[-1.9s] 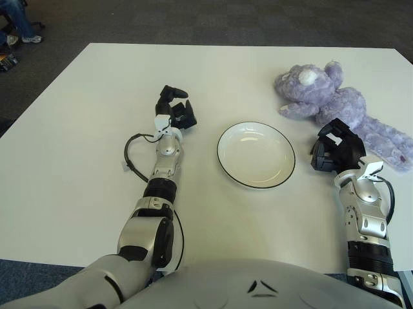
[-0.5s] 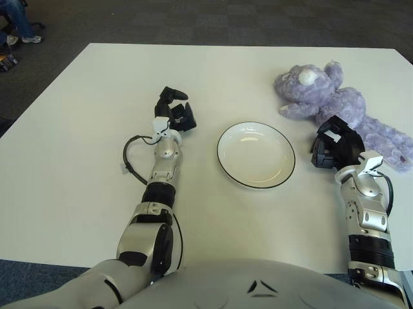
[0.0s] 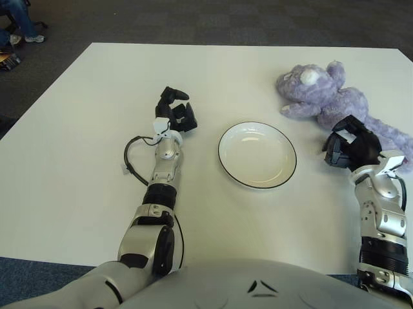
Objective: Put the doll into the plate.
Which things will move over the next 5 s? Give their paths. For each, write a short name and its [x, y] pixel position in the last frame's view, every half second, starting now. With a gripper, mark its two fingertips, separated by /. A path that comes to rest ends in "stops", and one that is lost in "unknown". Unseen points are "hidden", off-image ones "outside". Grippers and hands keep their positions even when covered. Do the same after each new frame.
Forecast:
left gripper: [188, 102]/[190, 98] [191, 104]/[192, 99] [193, 104]/[194, 101] stops
right gripper: [334, 133]/[332, 130] [345, 122]/[349, 119] [374, 107]/[377, 103] [377, 108]/[386, 97] [376, 110]/[387, 97] [367, 116]/[382, 92] [357, 116]/[372, 80] [347, 114]/[362, 66] [341, 110]/[351, 69] [334, 108]/[342, 73] [326, 109]/[336, 78]

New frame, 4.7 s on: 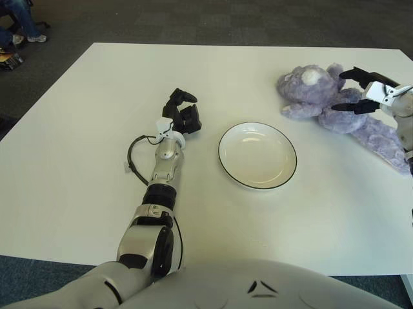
purple plush bunny doll: [337, 107] [334, 107] [331, 106] [328, 105] [326, 105] [326, 105] [328, 106] [330, 107] [330, 108] [327, 99] [321, 82]
right gripper: [332, 108]/[339, 75] [323, 110]/[333, 80] [315, 113]/[327, 83] [311, 112]/[323, 84] [309, 113]/[322, 84] [310, 113]/[322, 85] [313, 112]/[327, 87] [318, 112]/[332, 88] [319, 112]/[333, 88] [321, 106]/[335, 76] [321, 95]/[337, 56]

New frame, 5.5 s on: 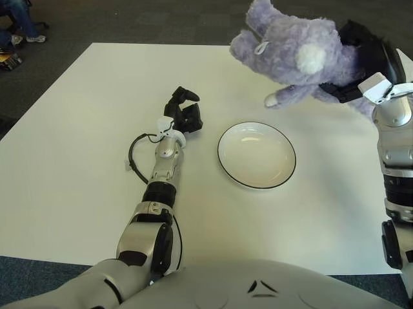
purple plush bunny doll: [312, 63] [295, 70] [268, 82] [257, 89] [248, 98] [249, 102] [250, 106] [255, 112] [262, 114] [267, 116] [268, 117]
left gripper: [197, 103]/[199, 100] [197, 103]/[200, 100] [197, 103]/[200, 100] [196, 103]/[198, 100] [192, 103]/[192, 99] [190, 102]/[191, 98] [188, 102]/[189, 98] stops
right gripper: [319, 84]/[338, 35] [310, 91]/[321, 36] [292, 105]/[295, 49] [283, 111]/[283, 58] [276, 118]/[272, 66] [275, 122]/[271, 71] [275, 125]/[270, 74] [279, 128]/[271, 78] [285, 130]/[275, 80] [288, 130]/[277, 81] [290, 129]/[277, 82]

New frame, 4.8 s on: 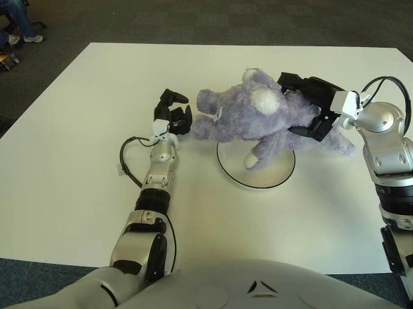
purple plush bunny doll: [268, 117] [268, 117] [267, 117] [266, 117] [266, 114] [265, 112] [267, 115] [270, 120] [275, 123] [280, 126] [286, 129]
right gripper: [289, 129]/[277, 82] [291, 128]/[276, 81] [294, 127]/[275, 80] [296, 125]/[274, 78] [298, 123]/[276, 74] [299, 121]/[274, 71] [299, 122]/[270, 71] [297, 129]/[268, 74] [301, 130]/[269, 75] [305, 132]/[270, 76] [310, 133]/[272, 77]

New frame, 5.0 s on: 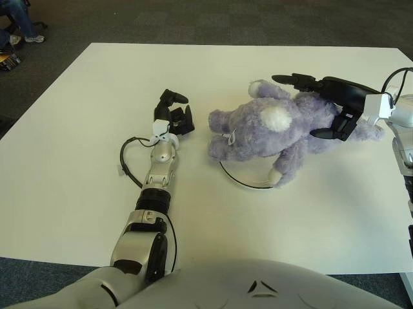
purple plush bunny doll: [286, 129] [275, 132] [270, 135] stops
right gripper: [310, 133]/[272, 77] [303, 134]/[273, 73] [297, 136]/[271, 72] [297, 138]/[268, 71] [303, 139]/[273, 71] [318, 128]/[302, 61] [331, 111]/[328, 69] [344, 94]/[355, 77] [355, 96]/[361, 93] [361, 106]/[363, 105] [356, 116]/[356, 113]

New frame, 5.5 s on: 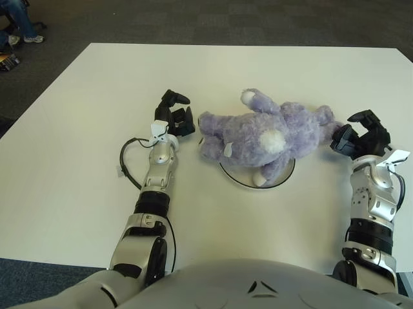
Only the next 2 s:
right gripper: [348, 125]/[347, 120] [338, 126]/[333, 126] [333, 126]/[327, 125] [329, 126]/[324, 124] [325, 126]/[321, 123]

